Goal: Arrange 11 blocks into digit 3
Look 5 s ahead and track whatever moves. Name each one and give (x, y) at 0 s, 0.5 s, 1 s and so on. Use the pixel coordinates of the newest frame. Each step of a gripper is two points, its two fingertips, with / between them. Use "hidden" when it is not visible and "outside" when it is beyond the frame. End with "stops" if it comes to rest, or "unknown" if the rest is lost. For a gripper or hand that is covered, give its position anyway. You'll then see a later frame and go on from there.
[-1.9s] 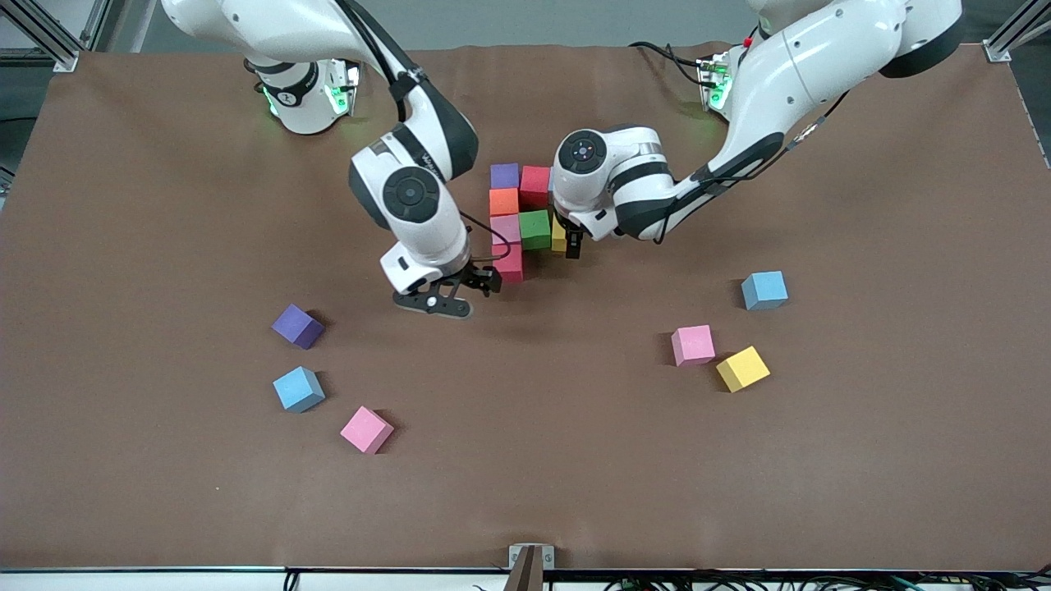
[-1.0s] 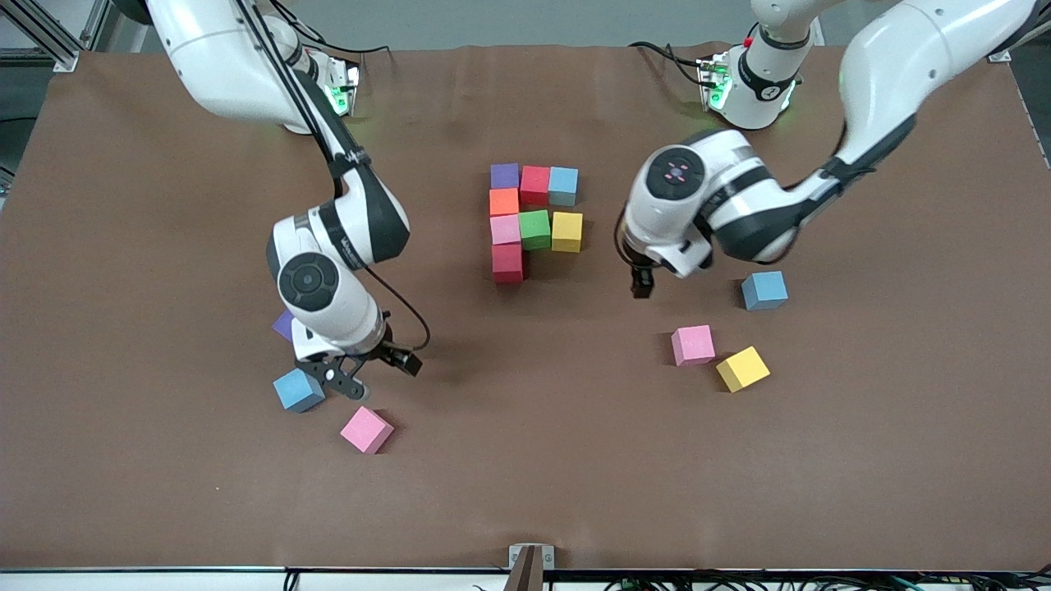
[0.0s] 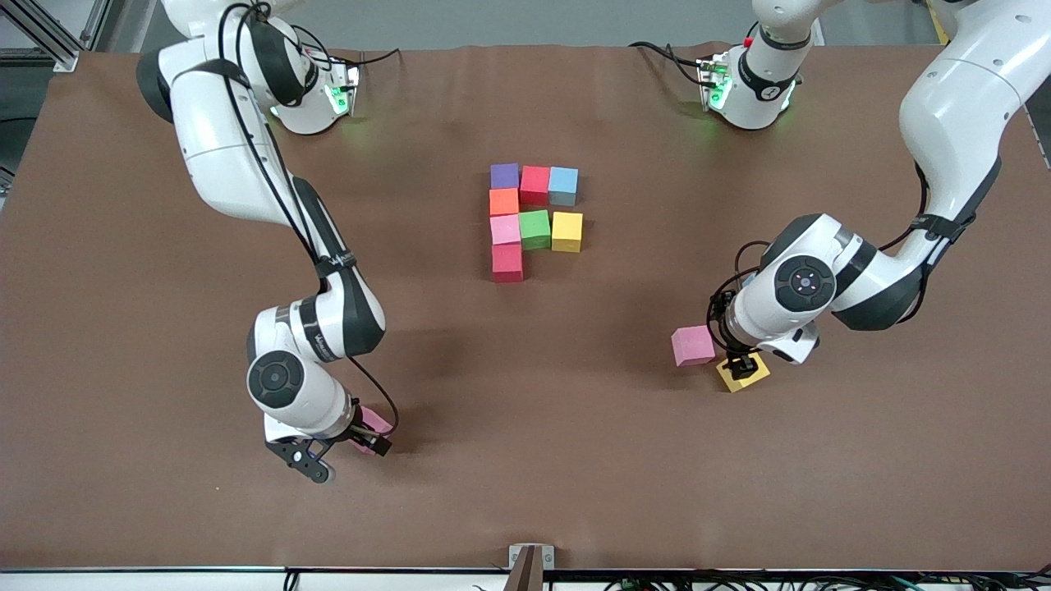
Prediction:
pink block: (366, 430) (371, 429) (391, 415) (439, 381) (473, 346) (490, 310) (498, 297) (503, 292) stops
pink block: (693, 345) (693, 345) (693, 345) (694, 348) (691, 353) (682, 355) (675, 352) (668, 355) (670, 360) (675, 365) (677, 366)
robot's left gripper: (729, 364)/(716, 320) (703, 367)/(692, 324) (700, 366)/(690, 323) (699, 365)/(691, 332) (701, 367)/(694, 341) (685, 368)/(679, 341) (680, 366)/(674, 339) (672, 368)/(667, 340) (677, 374)/(671, 346) (682, 379)/(675, 351) (683, 381)/(676, 352)
robot's right gripper: (342, 423)/(379, 447) (352, 426)/(377, 442) (370, 411)/(391, 422) (423, 384)/(447, 385) (458, 347)/(482, 345) (478, 312)/(500, 311) (485, 305)/(507, 306) (489, 303)/(511, 303) stops

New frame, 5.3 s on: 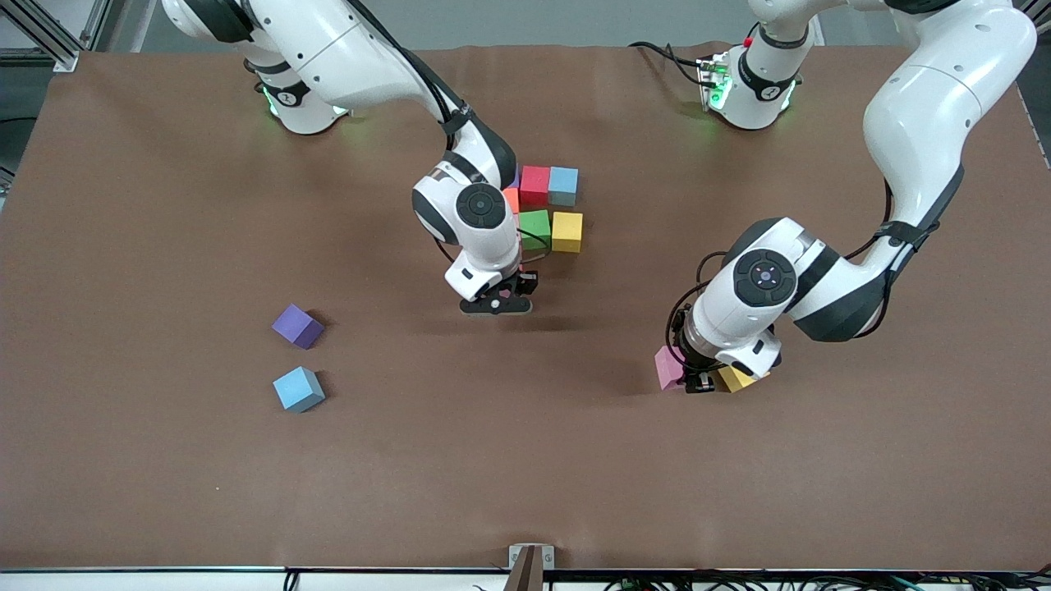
pink block: (677, 366) (665, 363) (640, 355) (622, 349) (598, 345) (596, 348) (606, 360) (608, 361) (608, 361) (606, 360) (600, 357)
robot's left gripper: (683, 381)/(676, 352) (672, 378)/(665, 350) (644, 370)/(642, 342) (621, 360)/(622, 334) (598, 356)/(600, 330) (597, 358)/(598, 332) (608, 371)/(608, 345) (610, 373)/(609, 347) (609, 373)/(609, 347) (608, 373)/(607, 346) (601, 368)/(601, 342)

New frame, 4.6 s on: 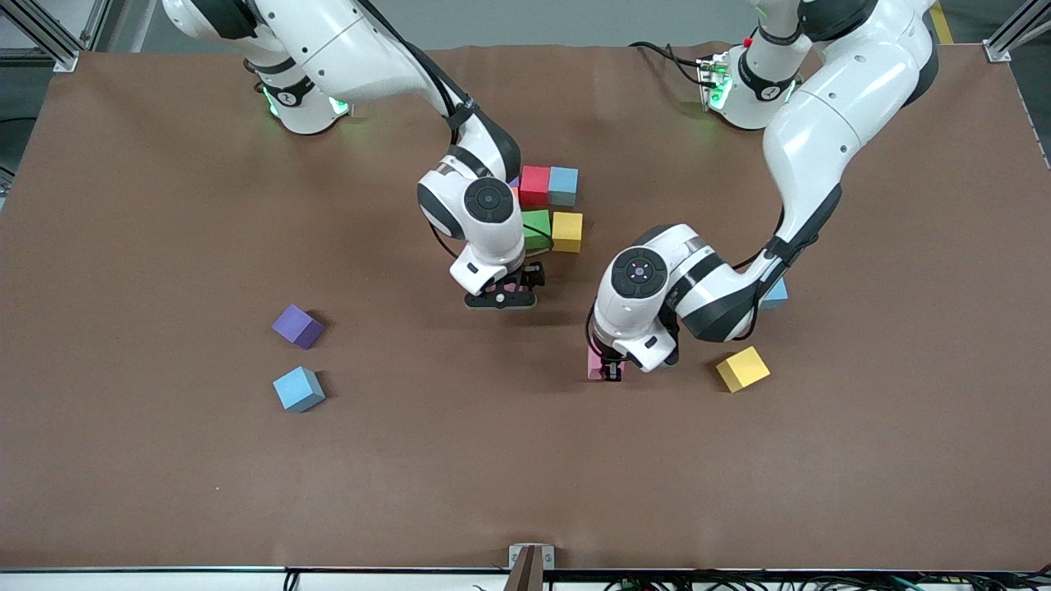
pink block: (606, 360) (599, 356) (574, 338) (550, 318) (545, 313) (542, 308) (539, 301) (537, 296) (535, 292) stops
robot's left gripper: (607, 372)/(606, 345) (600, 368)/(600, 342) (574, 350)/(574, 325) (549, 326)/(550, 302) (546, 324)/(545, 300) (542, 319)/(541, 295) (538, 312)/(538, 288) (538, 308)/(538, 284) (537, 303)/(538, 279) (546, 305)/(545, 266) (558, 298)/(556, 257)
robot's right gripper: (486, 290)/(528, 289) (481, 294)/(526, 290) (422, 293)/(473, 292) (302, 305)/(356, 313) (256, 277)/(314, 283) (133, 272)/(192, 271) (29, 250)/(93, 248) (4, 243)/(72, 242) (11, 241)/(78, 238) (21, 242)/(88, 237) (49, 228)/(116, 224)

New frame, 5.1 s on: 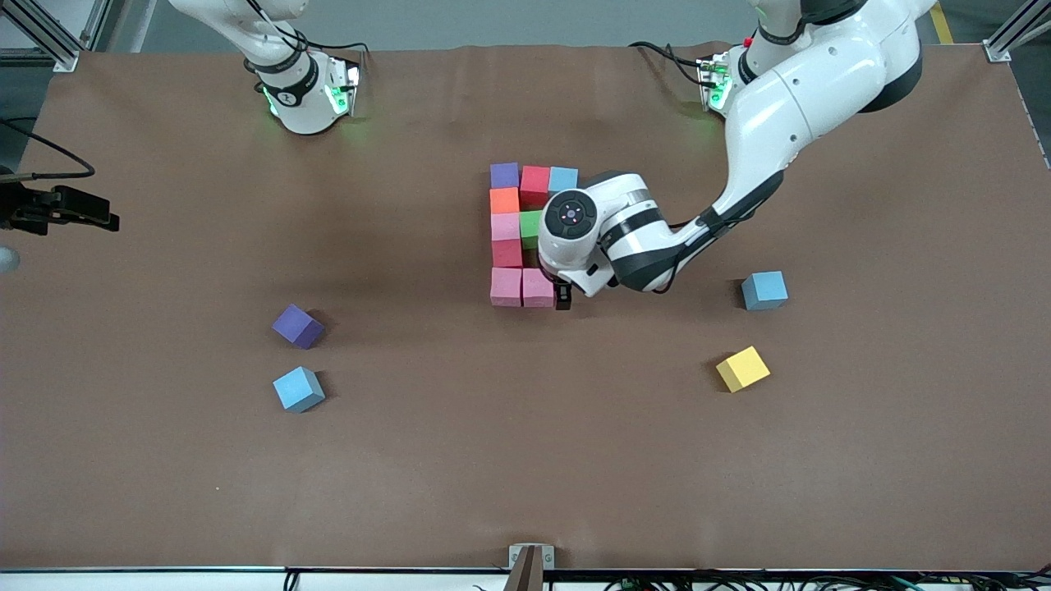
yellow block: (742, 369) (742, 369) (742, 369) (742, 369) (742, 369) (742, 369) (740, 368) (717, 353) (661, 326) (616, 311) (585, 302)
robot's left gripper: (561, 298)/(558, 256) (623, 314)/(623, 269) (698, 351)/(714, 307) (730, 370)/(760, 335) (746, 383)/(779, 354) (733, 376)/(766, 350) (736, 380)/(757, 362) (721, 365)/(731, 343) (663, 334)/(662, 310) (619, 325)/(616, 301) (588, 313)/(586, 289)
robot's right gripper: (49, 228)/(115, 224) (50, 230)/(118, 225) (50, 226)/(118, 221) (51, 207)/(117, 202) (37, 183)/(105, 178) (40, 180)/(108, 174) (34, 178)/(103, 172) (9, 166)/(82, 161) (13, 155)/(86, 150) (26, 156)/(98, 150) (30, 157)/(102, 150)

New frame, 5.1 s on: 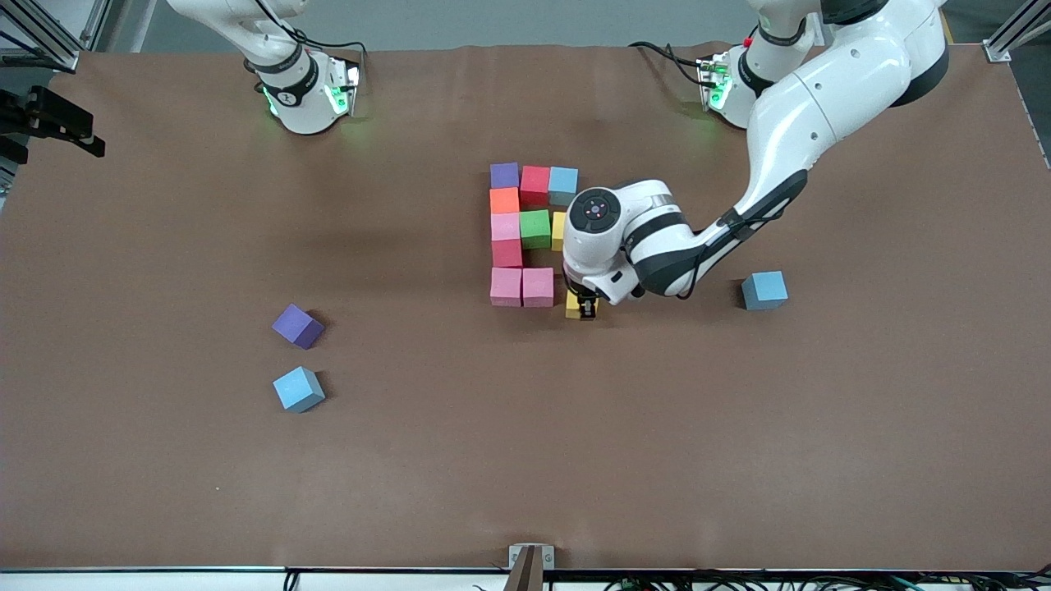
robot's left gripper: (585, 311)/(584, 287) (575, 306)/(574, 282) (574, 305)/(573, 282) (573, 305)/(571, 281) (569, 303)/(568, 279) (568, 312)/(565, 271) (564, 296)/(563, 254) (615, 340)/(610, 293) (654, 366)/(658, 318) (679, 365)/(706, 324) (710, 336)/(758, 316)

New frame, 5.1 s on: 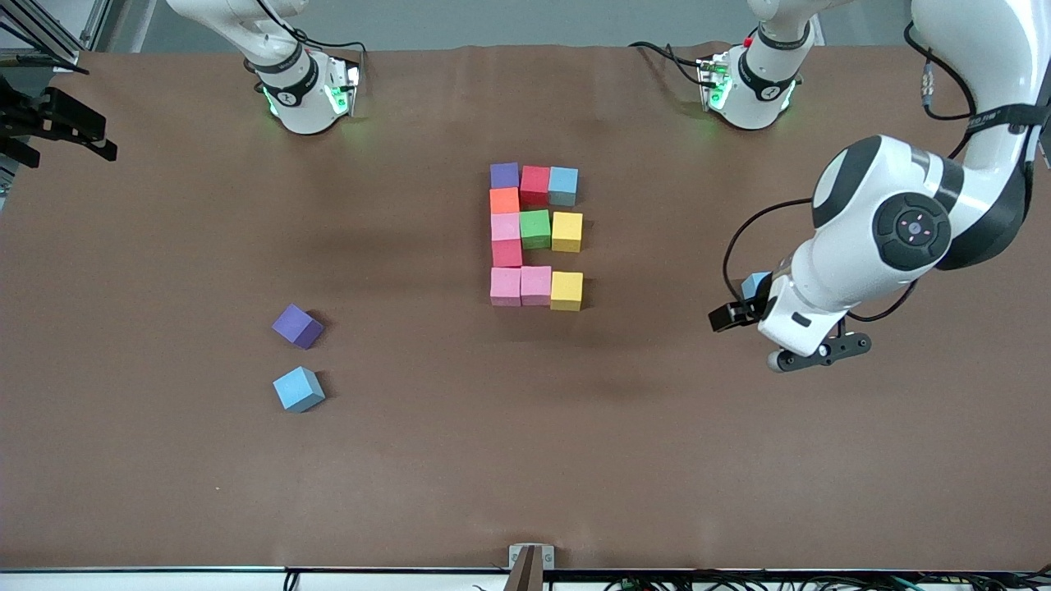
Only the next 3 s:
robot's left gripper: (721, 326)/(772, 314) (810, 308)/(870, 299) (933, 228)/(1003, 227) (970, 207)/(1042, 210) (958, 200)/(1031, 205) (950, 202)/(1021, 206) (949, 201)/(1023, 203)

